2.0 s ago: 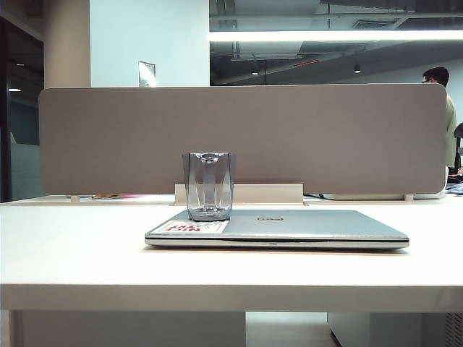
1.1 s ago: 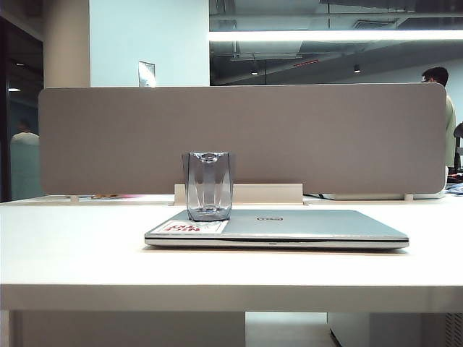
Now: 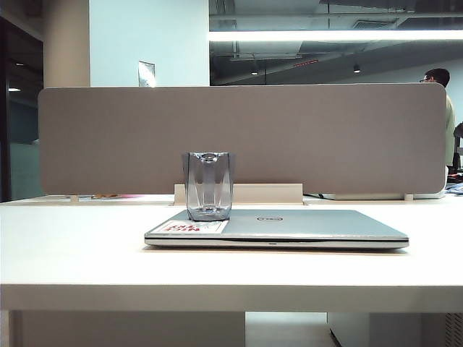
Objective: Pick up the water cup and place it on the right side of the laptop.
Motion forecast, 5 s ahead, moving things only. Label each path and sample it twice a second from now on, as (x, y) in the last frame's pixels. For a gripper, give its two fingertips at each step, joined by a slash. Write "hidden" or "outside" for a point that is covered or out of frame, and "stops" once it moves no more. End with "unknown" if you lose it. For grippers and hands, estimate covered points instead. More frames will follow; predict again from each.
clear glass cup with handle: (209, 187) (209, 187) (209, 187) (209, 187) (209, 187) (210, 187) (214, 186) (223, 186) stops
robot's right gripper: outside (421, 27)/(422, 28) (305, 94)/(306, 94) (218, 118)/(219, 118) (177, 144)/(177, 144) (184, 160)/(185, 160) (212, 167)/(213, 167) (241, 170)/(242, 170) (253, 174)/(254, 174) (257, 174)/(258, 174) (259, 186)/(271, 186)

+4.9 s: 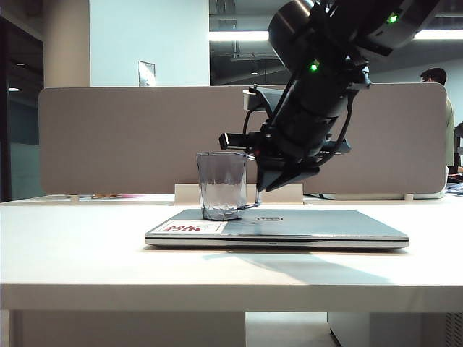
clear glass cup with handle: (226, 186) (226, 186) (226, 186) (228, 186) (234, 186) (234, 185) (241, 164) (322, 131) (390, 142) (421, 158) (423, 174)
robot's right gripper: (260, 186)/(268, 186) (245, 185)/(271, 186) (244, 193)/(266, 194) (259, 184)/(280, 186) (265, 191)/(275, 192) (268, 188)/(271, 188) (271, 159)/(273, 159) (359, 128)/(361, 128) (444, 140)/(447, 140) outside (462, 181)/outside

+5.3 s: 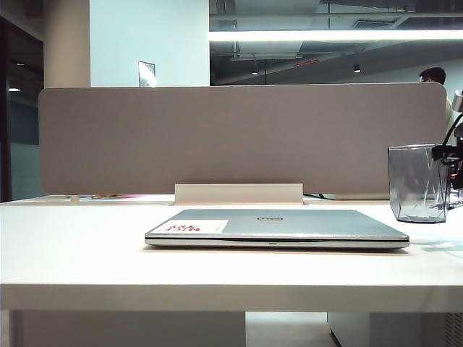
clear glass cup with handle: (422, 184) (429, 203) stops
robot's right gripper: (461, 186)/(462, 186) outside (461, 207)/outside outside outside outside outside outside outside stops

